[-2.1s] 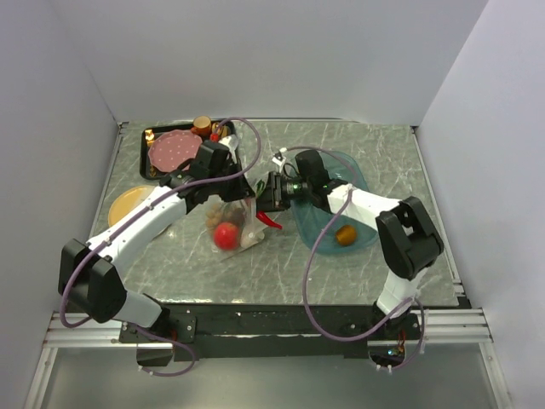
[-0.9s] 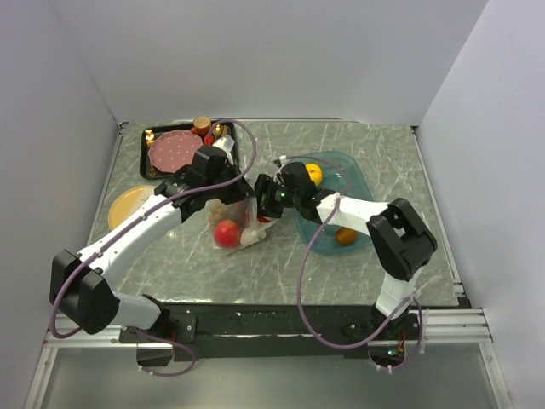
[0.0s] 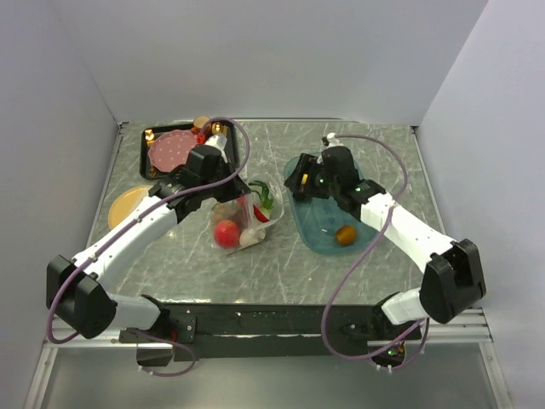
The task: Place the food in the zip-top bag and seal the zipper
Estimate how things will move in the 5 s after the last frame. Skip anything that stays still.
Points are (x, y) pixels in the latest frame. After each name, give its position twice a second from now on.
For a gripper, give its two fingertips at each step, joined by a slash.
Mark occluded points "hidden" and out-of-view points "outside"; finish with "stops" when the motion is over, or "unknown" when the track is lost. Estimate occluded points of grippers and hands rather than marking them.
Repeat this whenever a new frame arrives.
red chili pepper: (252, 210) (252, 210) (252, 210) (252, 210) (251, 210) (242, 217) (248, 216) stops
yellow lemon: (310, 176) (310, 176) (310, 175) (310, 174) (310, 174) (311, 174) hidden (310, 176) (310, 176) (313, 180) (308, 188)
robot's right gripper: (286, 183)/(305, 187) (295, 188)/(315, 195) (293, 188)/(310, 194) (301, 196)/(309, 198) (294, 184)/(303, 187) (245, 207)/(256, 209) (257, 196)/(278, 199) (300, 175)/(324, 182) (297, 167)/(321, 173) (304, 176)/(320, 179) (308, 175)/(327, 180)

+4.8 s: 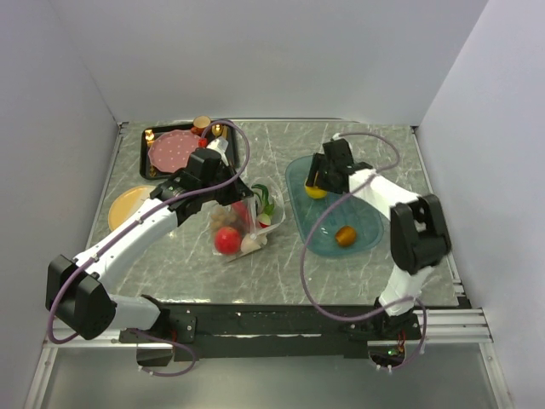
red chili pepper: (248, 216) (248, 216) (245, 218) (238, 222) (235, 221) stops
yellow lemon: (317, 187) (290, 191) (267, 198) (247, 206) (252, 207) stops
orange-brown oval fruit: (346, 236) (346, 236) (346, 236) (346, 236) (346, 236) (346, 236) (346, 236) (343, 237) (340, 238) (335, 237) (334, 233)
robot's right gripper: (309, 183)/(327, 188) (295, 190)/(312, 195) (264, 197)/(280, 201) (239, 203)/(255, 208) (242, 208)/(258, 211) (248, 203)/(270, 207) (316, 180)/(340, 189) (335, 218)/(360, 230) (331, 228)/(353, 239) (330, 227)/(344, 234) (327, 223)/(341, 230)

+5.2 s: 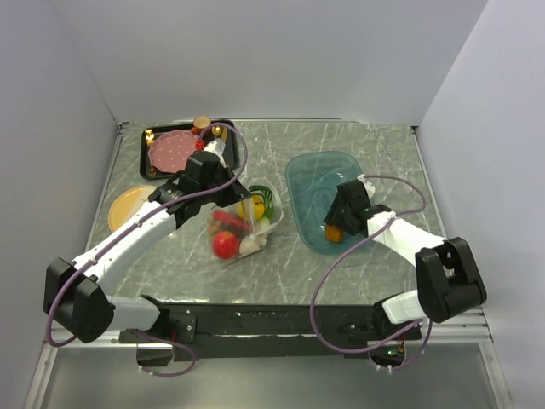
orange-brown oval fruit: (335, 232) (322, 232) (318, 233) (317, 233) (317, 233) (315, 220) (269, 215) (256, 219) (250, 223) stops
robot's right gripper: (328, 220)/(342, 226) (321, 204)/(342, 213) (316, 213)/(338, 220) (309, 224)/(331, 231) (309, 232)/(325, 237) (309, 220)/(323, 225) (264, 214)/(275, 217) (235, 220)/(245, 222) (236, 221)/(253, 222) (260, 214)/(271, 214) (250, 237)/(266, 239)

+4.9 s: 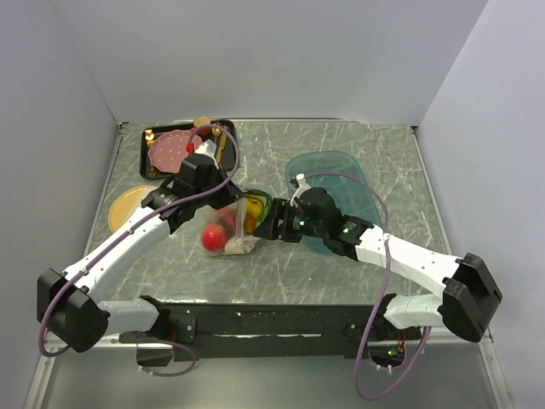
clear zip-top bag: (237, 222) (237, 222) (238, 222) (240, 222) (242, 222) (242, 222) (242, 222) (243, 222) (248, 220) (250, 219) (252, 216)
red chili pepper: (228, 219) (228, 219) (230, 220) (230, 221) (230, 220) (231, 220) (231, 220) (232, 218) (237, 217) stops
yellow lemon: (250, 208) (250, 208) (253, 207) (254, 206) (256, 207) (256, 207) (256, 207) (258, 207) (260, 207) (263, 205) (264, 201)
robot's left gripper: (243, 194)/(243, 194) (244, 194)/(244, 194) (248, 198)/(248, 198) (250, 199)/(250, 199) (252, 200)/(252, 200) (255, 202)/(255, 202) (255, 202)/(255, 202) (261, 202)/(261, 202) (270, 211)/(271, 211) (265, 212)/(277, 209) (244, 222)/(260, 215)
robot's right gripper: (253, 233)/(269, 235) (248, 240)/(262, 244) (256, 235)/(256, 235) (261, 234)/(276, 242) (275, 225)/(278, 228) (277, 224)/(277, 224) (275, 222)/(280, 226) (275, 222)/(275, 222) (270, 215)/(270, 215) (273, 215)/(273, 215) (279, 219)/(279, 219)

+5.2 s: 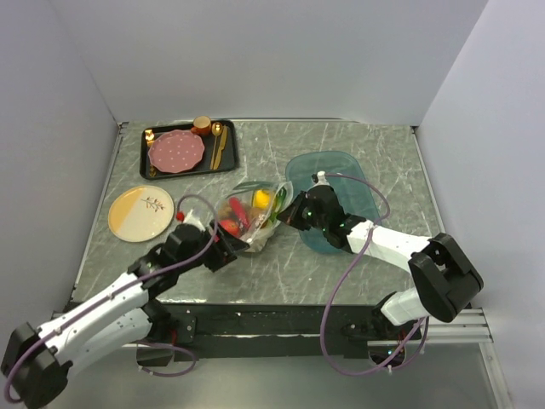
robot's left gripper: (236, 255)/(248, 244) (249, 246)/(251, 229) (246, 243)/(244, 228) (246, 241)/(245, 229) (251, 236)/(250, 229) (252, 237)/(252, 237) (255, 230)/(255, 230) stops
robot's right gripper: (278, 216)/(278, 216) (279, 216)/(279, 216) (280, 215)/(280, 215) (280, 215)/(280, 215) (279, 215)/(279, 215) (279, 217)/(284, 218) (268, 223)/(275, 227) (255, 233)/(262, 238) (254, 235)/(260, 240) (255, 230)/(258, 233) (258, 232)/(259, 233)

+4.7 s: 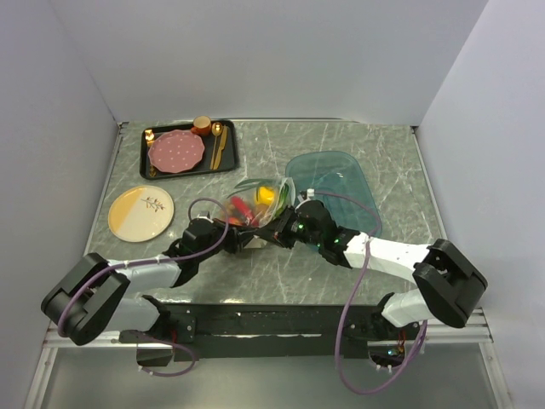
clear zip-top bag: (257, 210) (256, 212) (253, 215) (248, 218) (245, 218) (243, 218) (242, 219) (241, 219) (243, 216) (243, 224) (244, 225)
red chili pepper: (243, 210) (242, 212) (240, 213) (236, 213) (233, 212) (231, 210) (229, 209) (228, 209) (228, 210) (229, 215) (230, 215)
yellow lemon: (266, 196) (267, 199) (267, 203) (264, 208) (262, 209) stops
orange-brown oval fruit: (261, 211) (260, 213) (257, 216) (249, 217) (243, 217) (240, 217) (237, 217) (236, 217) (239, 212) (241, 223) (243, 224)
robot's left gripper: (259, 229)/(259, 229) (255, 235)/(255, 235) (249, 237)/(249, 237) (228, 233)/(228, 233) (219, 234)/(219, 234) (213, 236)/(213, 236) (209, 236)/(209, 236) (207, 233)/(207, 233) (208, 224)/(208, 223) (194, 220)/(195, 215) (203, 219)/(206, 212)
robot's right gripper: (257, 232)/(258, 233) (264, 230)/(265, 231) (274, 223)/(275, 225) (279, 216)/(280, 217) (284, 214)/(285, 215) (291, 210)/(292, 211) (294, 211)/(295, 212) (293, 211)/(294, 212) (294, 204)/(296, 205) (283, 198)/(289, 199) (318, 188)/(330, 193)

